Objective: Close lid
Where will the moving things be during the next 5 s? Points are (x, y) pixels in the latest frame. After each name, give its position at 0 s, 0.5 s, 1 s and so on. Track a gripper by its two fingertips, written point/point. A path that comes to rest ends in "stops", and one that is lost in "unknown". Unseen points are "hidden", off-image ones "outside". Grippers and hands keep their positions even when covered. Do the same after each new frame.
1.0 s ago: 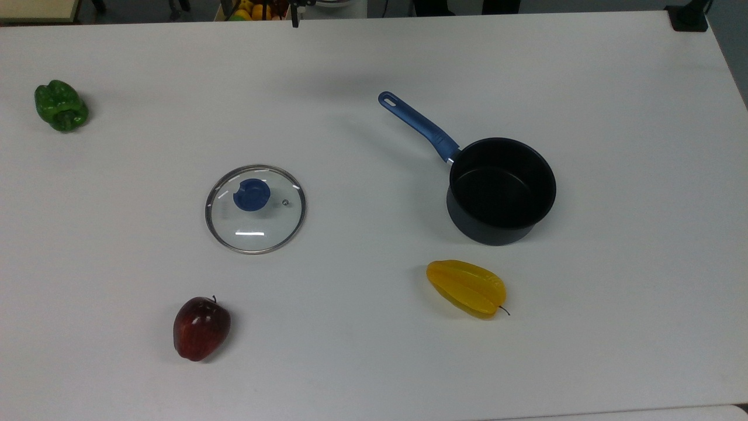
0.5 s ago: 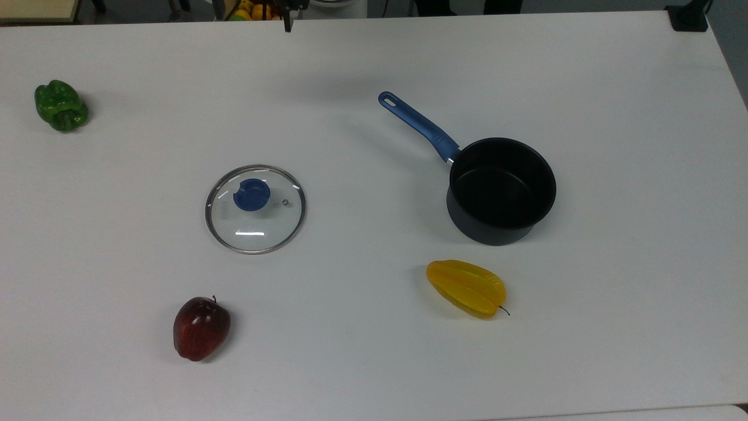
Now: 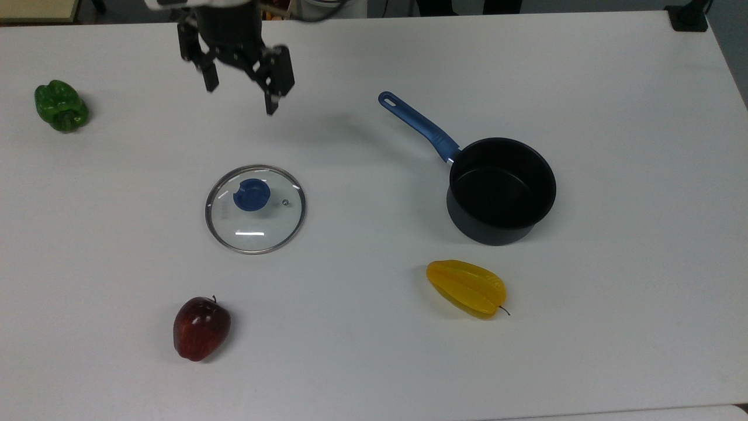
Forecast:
glass lid with blue knob: (256, 208) (256, 208) (256, 208) (256, 208) (254, 208) (251, 206) (274, 197) (323, 182) (411, 167) (477, 164) (495, 173)
gripper: (217, 92)/(270, 111) (222, 172)/(268, 192) (229, 187)/(273, 206) (230, 190)/(271, 208) (234, 197)/(267, 211) (236, 199)/(265, 211) (233, 187)/(263, 199) (291, 168)/(326, 177) (398, 153)/(436, 156) (471, 146)/(507, 144) (481, 164)/(517, 162)

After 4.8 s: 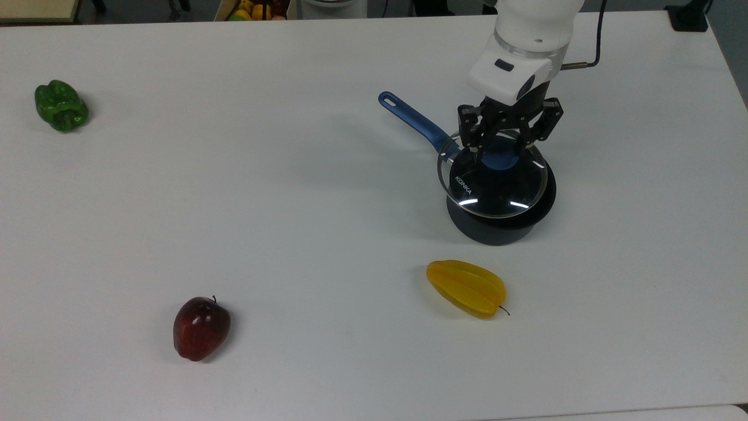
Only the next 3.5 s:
glass lid with blue knob: (493, 172) (497, 174) (503, 178) stops
gripper: (481, 161)/(517, 159) (487, 166)/(521, 163) (492, 167)/(527, 163) (495, 174)/(530, 170) (495, 174)/(530, 171) (487, 171)/(542, 165) (453, 166)/(514, 164) (295, 115)/(360, 123)

